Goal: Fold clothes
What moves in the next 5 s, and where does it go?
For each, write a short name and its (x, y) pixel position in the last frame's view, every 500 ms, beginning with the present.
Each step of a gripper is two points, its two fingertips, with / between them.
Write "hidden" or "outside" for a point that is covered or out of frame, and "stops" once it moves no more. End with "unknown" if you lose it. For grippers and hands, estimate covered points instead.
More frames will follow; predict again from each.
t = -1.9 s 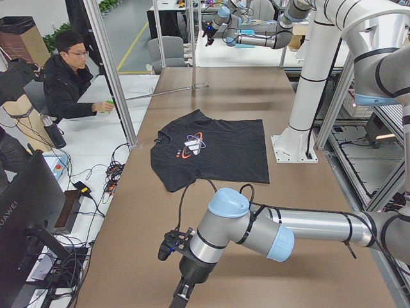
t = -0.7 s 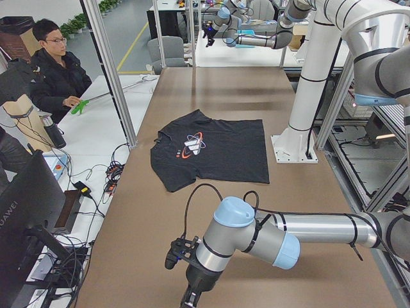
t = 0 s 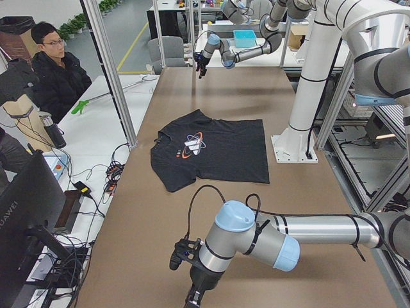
left gripper: (186, 307)/(191, 307) (185, 307)/(190, 307) (184, 307)/(189, 307) (182, 307)/(188, 307) (181, 307)/(187, 307) (181, 307)/(186, 307) (181, 307)/(186, 307) (180, 307)/(185, 307) (179, 302)/(184, 304) (172, 271)/(177, 273) (166, 241)/(170, 243)
right gripper: (199, 78)/(203, 76) (198, 92)/(202, 90) (198, 102)/(201, 99) (198, 108)/(201, 106) (198, 110)/(200, 109) (196, 111)/(198, 111) (195, 114)/(197, 113) (193, 118)/(195, 117) (191, 122)/(193, 121) (193, 124)/(195, 123) (195, 125)/(197, 124)

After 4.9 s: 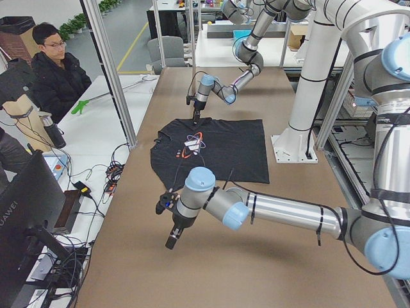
left gripper: (167, 247)/(171, 249) (162, 219)/(166, 221) (157, 194)/(162, 196) (161, 193)/(166, 195) (166, 191)/(171, 193) (179, 186)/(183, 187) (185, 175)/(188, 176) (185, 158)/(188, 159) (183, 158)/(187, 158) (180, 161)/(186, 162) (179, 157)/(186, 158)
right gripper: (194, 125)/(196, 124) (198, 124)/(200, 124) (202, 124)/(204, 123) (202, 124)/(204, 123) (203, 124)/(205, 123) (204, 124)/(207, 123) stops

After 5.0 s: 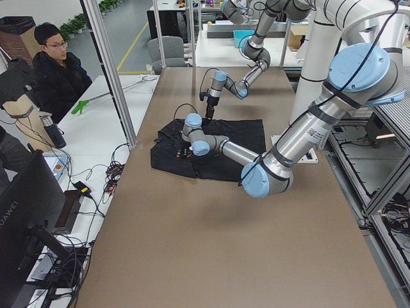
left gripper: (179, 157)/(186, 158) (195, 159)/(202, 159) (211, 160)/(218, 160) (218, 161)/(225, 161) (220, 161)/(227, 161) (228, 165)/(236, 165) (244, 175)/(252, 175) (254, 180)/(261, 180) (260, 182)/(265, 182) (266, 183)/(269, 184) (267, 182)/(270, 182)
right gripper: (207, 123)/(209, 122) (221, 120)/(223, 119) (234, 118)/(237, 117) (245, 118)/(248, 116) (255, 120)/(258, 118) (259, 120)/(262, 119) (259, 120)/(262, 118) stops

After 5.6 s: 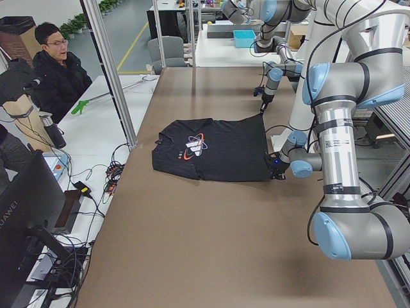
black printed T-shirt: (212, 149) (210, 149) (208, 149) (201, 148) (194, 147) (189, 147) (188, 146) stops
left gripper: (269, 179)/(272, 180) (260, 173)/(263, 173) (250, 167)/(252, 167) (226, 164)/(229, 164) (203, 161)/(205, 161) (185, 160)/(187, 160) (173, 161)/(175, 161) (168, 164)/(171, 164) (165, 166)/(169, 167) (162, 169)/(167, 169) (161, 169)/(167, 169)
right gripper: (261, 114)/(263, 113) (255, 112)/(257, 111) (249, 110)/(251, 109) (228, 103)/(230, 103) (208, 97)/(210, 96) (193, 97)/(195, 96) (185, 103)/(187, 102) (182, 104)/(184, 105) (180, 105)/(182, 107) (178, 106)/(180, 109) (189, 109)/(191, 112)

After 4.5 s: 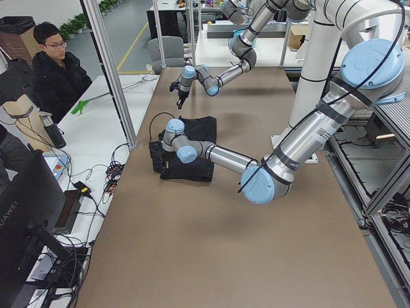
black printed T-shirt: (186, 149) (186, 149) (186, 149) (186, 149) (186, 149) (186, 149) (188, 148) (195, 145) (202, 143) (210, 143) (217, 142)
left gripper: (161, 169)/(167, 169) (161, 169)/(167, 169) (161, 168)/(167, 169) (161, 168)/(167, 169) (161, 168)/(167, 169) (161, 168)/(167, 169) (161, 169)/(167, 170) (161, 171)/(167, 171) (164, 171)/(170, 170) (174, 168)/(180, 167) (184, 165)/(191, 164)
right gripper: (177, 106)/(180, 109) (189, 110)/(192, 112) (201, 113)/(204, 114) (213, 117)/(215, 117) (214, 119)/(217, 118) (214, 119)/(216, 119) (216, 118)/(218, 117) (228, 112)/(230, 112) (237, 109)/(240, 109) (243, 112)/(247, 111) (249, 114)/(255, 112)

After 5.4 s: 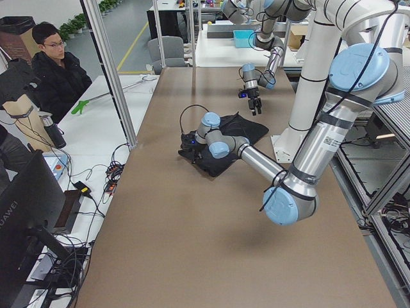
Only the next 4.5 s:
black printed T-shirt: (222, 142) (222, 142) (222, 142) (218, 143) (213, 145) (208, 148) (204, 149) (202, 148) stops
left gripper: (192, 163)/(198, 162) (201, 170)/(207, 171) (211, 177)/(215, 179) (204, 176)/(207, 178) (186, 170)/(189, 172) (168, 164)/(171, 165) (158, 160)/(160, 161) (154, 158)/(156, 159) (151, 160)/(154, 160) (148, 164)/(152, 163)
right gripper: (254, 116)/(260, 114) (249, 116)/(255, 115) (243, 116)/(249, 116) (240, 116)/(246, 116) (239, 116)/(244, 116) (237, 117)/(242, 116) (235, 117)/(241, 116) (233, 118)/(239, 116) (231, 121)/(235, 119) (228, 125)/(231, 124)

